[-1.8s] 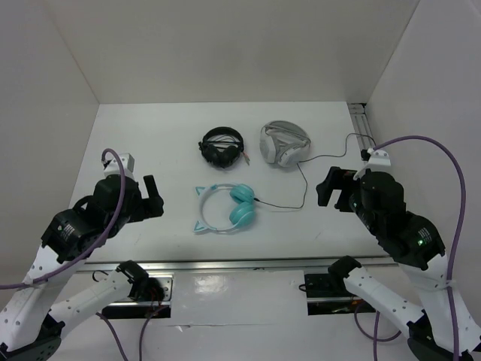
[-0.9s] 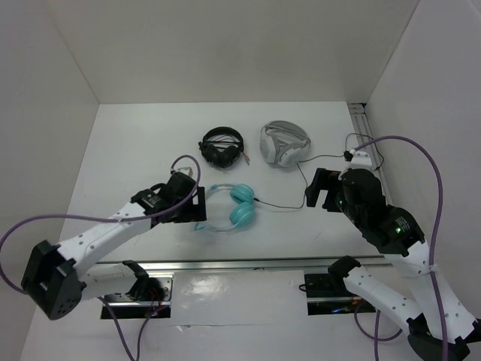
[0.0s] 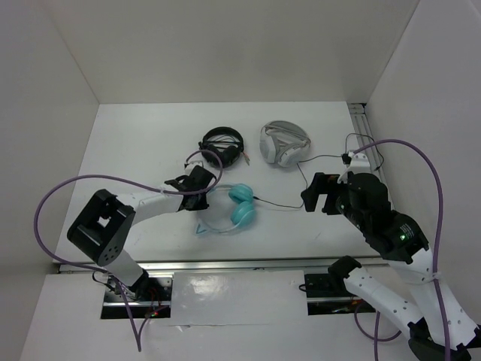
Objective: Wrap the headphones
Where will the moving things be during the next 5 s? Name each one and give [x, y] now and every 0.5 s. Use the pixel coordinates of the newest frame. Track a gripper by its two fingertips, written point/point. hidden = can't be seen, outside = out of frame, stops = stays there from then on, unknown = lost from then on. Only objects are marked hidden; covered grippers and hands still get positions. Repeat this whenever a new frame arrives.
teal cat-ear headphones: [225, 209] [231, 216] [211, 201] [194, 189] [189, 184] [187, 181] [186, 179] [182, 181] [216, 215] [233, 237] [235, 245]
thin black headphone cable: [323, 167] [325, 168] [319, 171] [313, 173] [310, 174] [310, 173] [309, 173] [304, 175] [308, 187] [305, 198] [301, 203]
robot's left gripper: [197, 206]/[203, 205] [201, 216]/[202, 216] [167, 184]/[168, 184] [154, 182]/[155, 182] [146, 175]/[147, 175] [148, 173]/[149, 173] [144, 172]/[145, 172] [138, 173]/[139, 173] [198, 198]/[199, 198] [210, 211]/[211, 211] [221, 217]/[221, 218]
robot's right gripper: [302, 193]/[329, 193] [297, 190]/[323, 189] [266, 209]/[282, 199] [247, 211]/[263, 193] [250, 203]/[269, 187] [248, 194]/[268, 180] [261, 182]/[261, 182] [265, 183]/[265, 183] [257, 196]/[257, 196] [253, 202]/[253, 202] [246, 210]/[247, 209]

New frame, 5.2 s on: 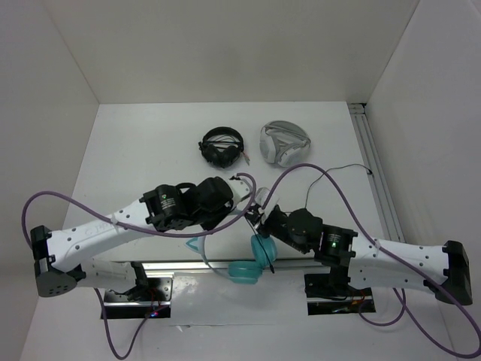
teal cat-ear headphones: [234, 246] [229, 246] [231, 241] [233, 243] [231, 254] [231, 246] [230, 228] [225, 216] [221, 208] [219, 203] [217, 197]
thin black headphone cable: [301, 205] [298, 206] [296, 201] [295, 200] [294, 208] [299, 213] [299, 202] [295, 194] [289, 189] [287, 186] [280, 183]
robot's left gripper: [219, 218]/[220, 219] [215, 216]/[216, 217] [214, 214]/[214, 215] [219, 212]/[219, 213] [218, 224]/[218, 225] [216, 224]/[216, 224] [207, 201]/[208, 201] [201, 196]/[201, 196] [190, 189]/[191, 189] [189, 184]/[189, 185] [186, 183]/[187, 184]
robot's right gripper: [242, 212]/[245, 207] [235, 211]/[242, 199] [233, 208]/[241, 194] [238, 205]/[243, 192] [242, 193]/[248, 182] [249, 195]/[258, 185] [271, 189]/[283, 180] [263, 198]/[273, 188] [264, 194]/[274, 181] [258, 193]/[271, 182] [261, 189]/[263, 188]

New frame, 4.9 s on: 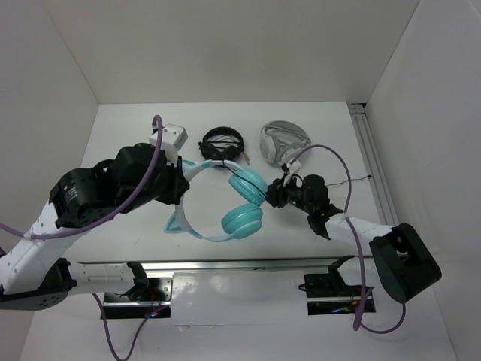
teal cat-ear headphones: [216, 200] [218, 182] [213, 159] [213, 175] [227, 211] [229, 233] [222, 240] [232, 216] [234, 194] [226, 176] [213, 164]
thin black headphone cable: [283, 184] [265, 179] [239, 183] [241, 187] [253, 209] [246, 222] [240, 220] [249, 203] [244, 187] [234, 170] [218, 158]
robot's left gripper: [187, 183]/[187, 184] [182, 172]/[183, 172] [172, 158]/[173, 158] [175, 165]/[176, 165] [196, 198]/[197, 198] [204, 214]/[205, 214] [200, 218]/[200, 219] [206, 199]/[207, 199] [206, 180]/[206, 180] [191, 160]/[192, 160] [163, 151]/[164, 151]
robot's right gripper: [260, 191]/[265, 188] [245, 194]/[245, 194] [230, 223]/[230, 223] [232, 207]/[232, 207] [244, 203]/[244, 203] [253, 188]/[257, 185] [254, 171]/[254, 171] [246, 167]/[246, 167] [228, 170]/[228, 169] [218, 187]/[218, 187] [223, 199]/[223, 199]

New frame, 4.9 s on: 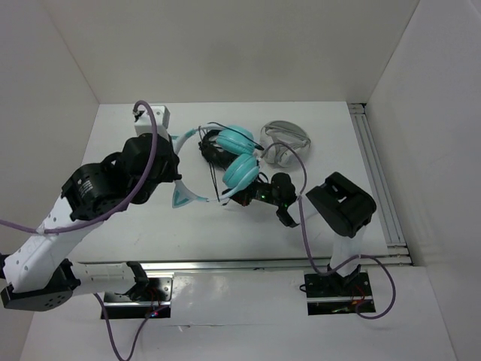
teal cat-ear headphones: [215, 165] [207, 158] [221, 183] [239, 212] [243, 224] [244, 232] [237, 241] [229, 246] [224, 244] [226, 237] [219, 211]
thin black headphone cable: [220, 157] [212, 161] [225, 185] [242, 211] [246, 221] [247, 228] [243, 234] [234, 241] [229, 240] [232, 232] [223, 209]
robot's left gripper: [175, 157]/[176, 157] [161, 146]/[162, 146] [185, 177]/[185, 177] [215, 196]/[215, 196] [221, 206]/[221, 206] [225, 213]/[226, 213] [217, 222]/[217, 222] [213, 223]/[213, 224] [204, 220]/[205, 221] [207, 214]/[208, 214] [194, 197]/[195, 197]
robot's right gripper: [222, 193]/[222, 193] [213, 212]/[213, 212] [240, 198]/[240, 198] [251, 198]/[251, 198] [250, 198]/[250, 198] [251, 199]/[251, 199] [259, 192]/[262, 188] [264, 182]/[270, 177] [265, 177]/[273, 171] [265, 168]/[275, 162] [257, 171]/[283, 159]

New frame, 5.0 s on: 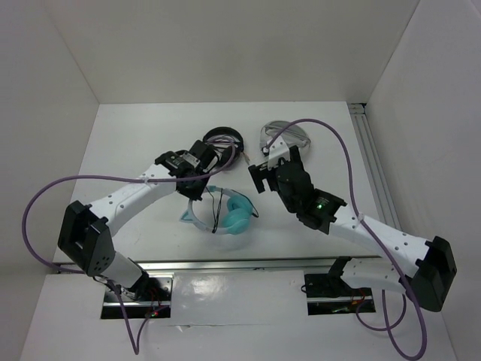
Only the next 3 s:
teal cat-ear headphones: [219, 211] [219, 211] [273, 211] [312, 215] [322, 216] stops
thin black headphone cable: [223, 208] [224, 208] [278, 209] [316, 213] [325, 214] stops
robot's left gripper: [194, 197]/[195, 197] [195, 199]/[196, 199] [249, 197]/[249, 198] [291, 202]/[292, 202] [295, 198]/[306, 203] [269, 183]/[293, 192] [165, 171]/[197, 172]
robot's right gripper: [257, 171]/[283, 159] [261, 165]/[289, 155] [293, 139]/[326, 137] [317, 141]/[349, 140] [316, 148]/[349, 145] [312, 146]/[346, 144] [337, 146]/[371, 145]

